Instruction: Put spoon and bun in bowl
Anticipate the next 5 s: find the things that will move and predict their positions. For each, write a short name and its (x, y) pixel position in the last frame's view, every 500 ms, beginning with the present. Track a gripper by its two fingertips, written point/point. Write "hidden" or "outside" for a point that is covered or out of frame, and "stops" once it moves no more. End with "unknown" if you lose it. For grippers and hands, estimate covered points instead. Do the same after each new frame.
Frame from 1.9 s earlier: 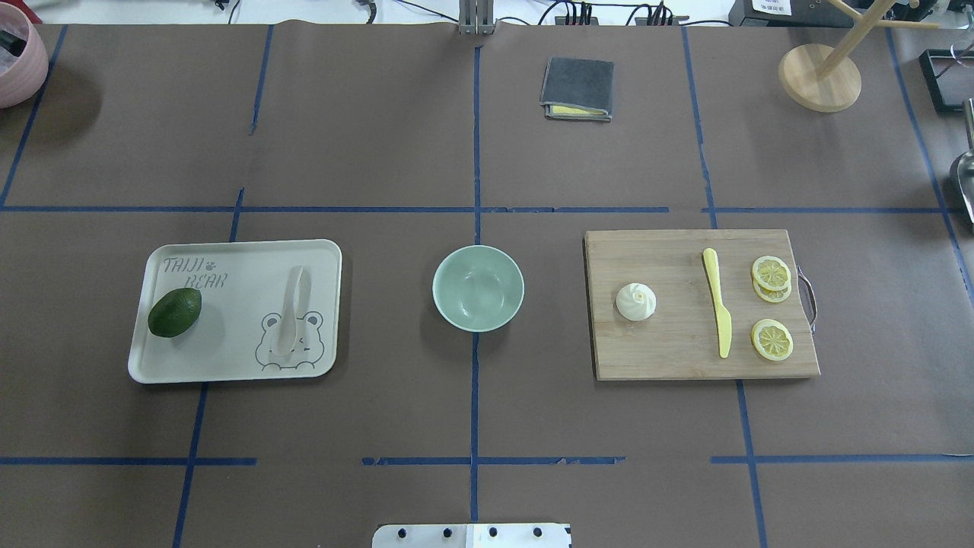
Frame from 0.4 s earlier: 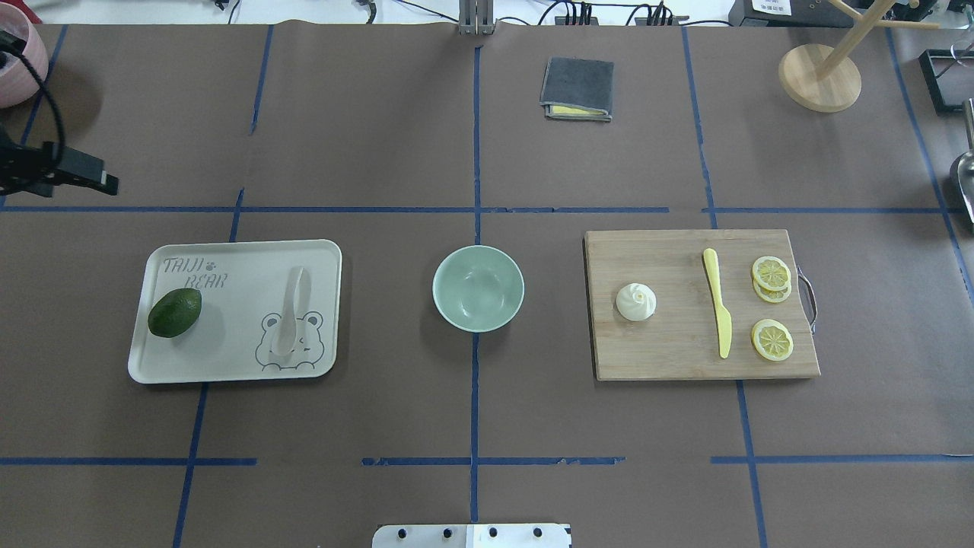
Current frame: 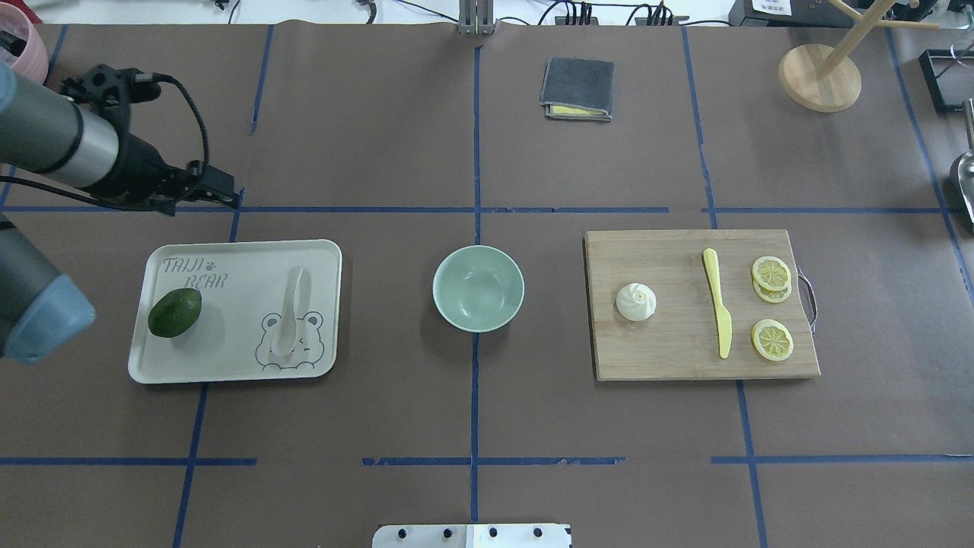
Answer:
white ceramic spoon: (291, 315) (291, 315) (291, 315) (291, 315) (291, 315) (291, 315) (291, 315) (291, 315) (286, 304) (356, 271) (416, 250)
robot's left gripper: (177, 210)/(236, 205) (237, 250)/(294, 245) (260, 274)/(313, 270) (264, 280)/(314, 277) (270, 287)/(315, 285) (274, 291)/(313, 289) (290, 292)/(304, 292) (293, 295)/(303, 294) (290, 274)/(300, 273) (349, 235)/(360, 233) (406, 215)/(416, 211)
robot's right gripper: outside (958, 162)/outside (847, 162)/(903, 170) (794, 178)/(851, 185) (775, 181)/(832, 189) (771, 181)/(828, 189) (770, 182)/(826, 189) (769, 182)/(825, 189) (739, 190)/(796, 196) (653, 227)/(711, 230) (615, 280)/(671, 277)

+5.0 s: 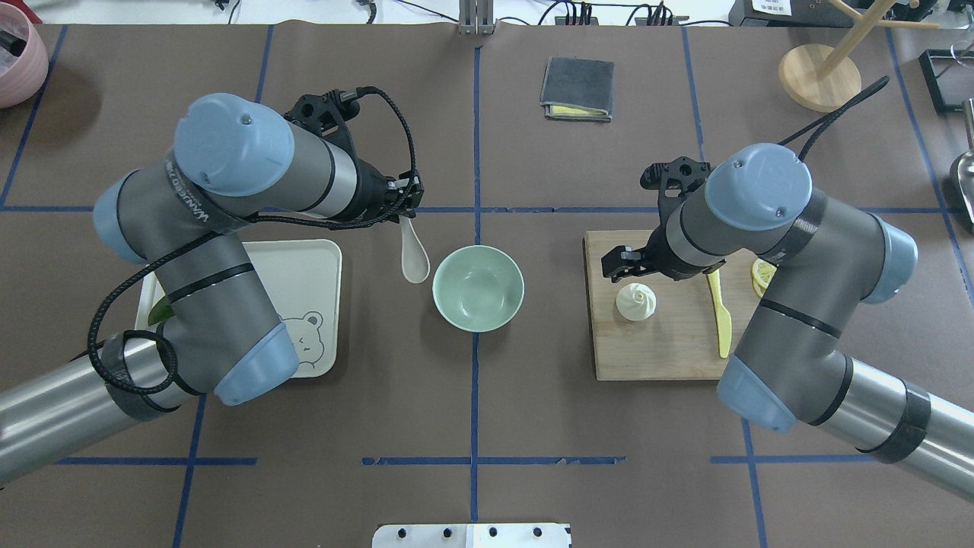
white ceramic spoon: (412, 250) (458, 257) (466, 263) (469, 269) (472, 276) stops
white steamed bun: (636, 301) (636, 301) (637, 301) (637, 300) (639, 297) (643, 286) (621, 278) (567, 277) (496, 285) (472, 289) (488, 297)
robot's left gripper: (401, 216)/(411, 212) (444, 223)/(454, 218) (456, 225)/(465, 221) (455, 229)/(464, 225) (459, 245)/(468, 241) (454, 253)/(475, 244) (424, 233)/(475, 209) (342, 202)/(402, 194) (234, 140)/(299, 152) (124, 78)/(194, 104) (2, 35)/(78, 72)
robot's right gripper: (616, 276)/(672, 274) (615, 298)/(669, 294) (617, 301)/(667, 297) (636, 301)/(648, 300) (637, 294)/(646, 293) (640, 283)/(647, 283) (623, 276)/(629, 275) (564, 270)/(570, 270) (487, 278)/(493, 278) (465, 281)/(481, 281) (440, 277)/(495, 277)

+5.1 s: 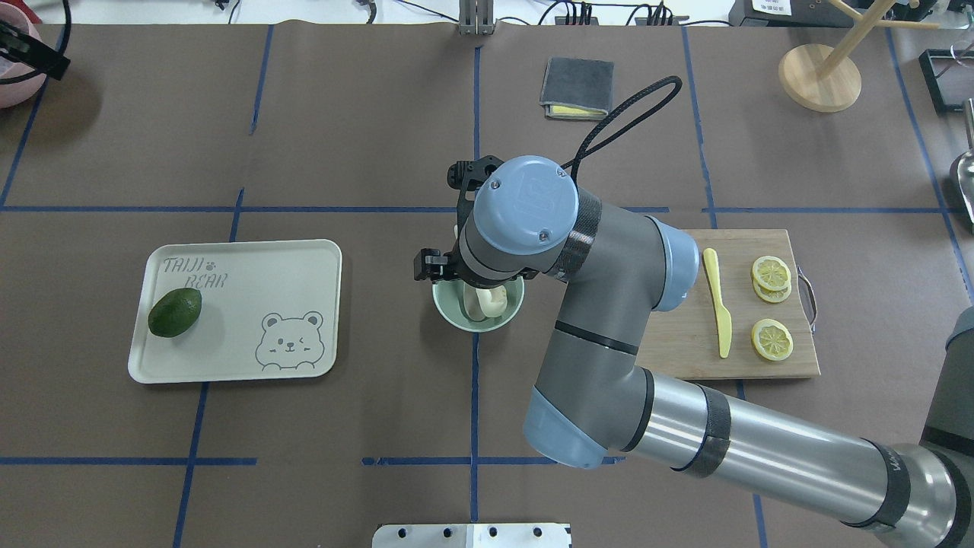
robot's left gripper: outside/(55, 70) outside outside outside outside outside outside outside outside outside outside
robot's right gripper: (439, 277)/(498, 276) (450, 259)/(512, 260) (543, 211)/(611, 203) (749, 152)/(816, 134) (946, 161)/outside outside outside outside outside outside outside

